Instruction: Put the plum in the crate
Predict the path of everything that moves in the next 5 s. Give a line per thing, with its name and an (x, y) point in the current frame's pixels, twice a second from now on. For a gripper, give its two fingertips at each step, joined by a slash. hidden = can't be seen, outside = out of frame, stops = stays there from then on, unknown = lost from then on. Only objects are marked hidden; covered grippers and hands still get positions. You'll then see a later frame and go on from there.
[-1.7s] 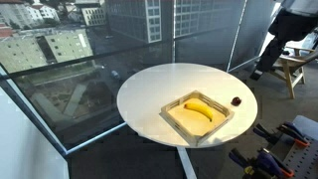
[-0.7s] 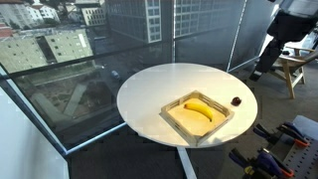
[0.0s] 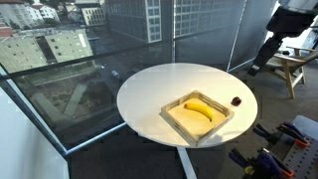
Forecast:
gripper: (258, 65)/(250, 75) (259, 63)/(250, 71) (260, 63)/(250, 69) (261, 63)/(250, 67) (253, 65)/(242, 69) (247, 68)/(236, 72) (249, 70)/(237, 73) (251, 70)/(239, 72) (249, 73)/(237, 74) (250, 74)/(238, 75) (254, 74)/(242, 76)

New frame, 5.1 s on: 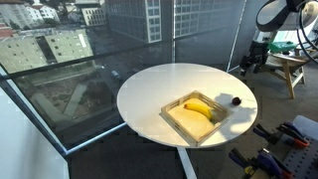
gripper: (255, 74)/(243, 76) (255, 74)/(243, 77) (255, 74)/(243, 77) (254, 73)/(242, 76) (251, 73)/(239, 76) (250, 77)/(238, 81) (251, 81)/(239, 84) (249, 84)/(237, 87) (252, 86)/(240, 89) (251, 88)/(239, 90) (249, 90)/(238, 92)

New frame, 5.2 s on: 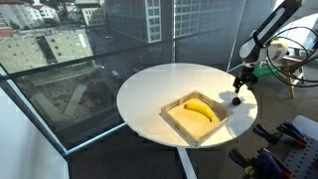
dark plum: (236, 101) (236, 101) (236, 101) (236, 101) (236, 101) (236, 101) (236, 101) (238, 101) (238, 100) (238, 98) (238, 93)
gripper: (248, 90)/(237, 93) (247, 91)/(235, 93) (246, 93)/(234, 95) (246, 93)/(234, 96) (244, 94)/(233, 97) (244, 96)/(233, 99) (244, 97)/(233, 100) (242, 99)/(235, 101) (242, 99)/(235, 101) (242, 97)/(235, 99) (242, 91)/(235, 93)

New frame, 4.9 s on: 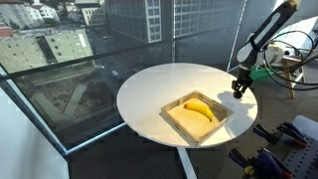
dark plum: (238, 94) (238, 89) (238, 86) (239, 82) (240, 77) (242, 73) (240, 71) (236, 72) (232, 72) (228, 72) (224, 73)
gripper: (242, 93)/(235, 95) (242, 88)/(235, 90) (243, 84)/(236, 86) (244, 80)/(237, 82) (246, 74)/(239, 76) (248, 70)/(241, 71) (246, 70)/(239, 71) (242, 70)/(235, 72) (237, 70)/(230, 72) (231, 70)/(225, 72) (227, 70)/(221, 73)

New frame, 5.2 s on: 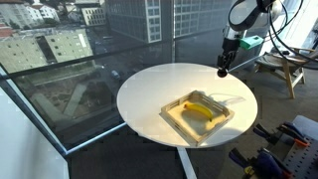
dark plum: (222, 73) (220, 75) (217, 78) (215, 80) (212, 82) (209, 83) (208, 87) (208, 89) (209, 93) (209, 94) (208, 99)
gripper: (226, 70)/(221, 73) (224, 73)/(218, 76) (221, 75)/(216, 78) (219, 77)/(214, 81) (216, 79)/(211, 82) (213, 80)/(208, 84) (212, 84)/(207, 87) (211, 86)/(207, 90) (212, 90)/(208, 93) stops

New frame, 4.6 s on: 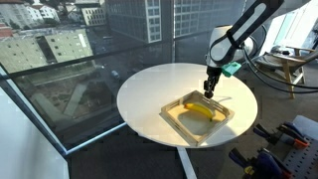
dark plum: (209, 94) (208, 100) (207, 105) stops
gripper: (212, 91)/(208, 94) (212, 91)/(207, 95) (214, 89)/(206, 95) (215, 89)/(208, 94) (217, 87)/(209, 92) (218, 84)/(209, 89) (221, 82)/(211, 86) (225, 78)/(215, 82) (228, 74)/(217, 78) (226, 73)/(215, 76) (221, 73)/(210, 77)

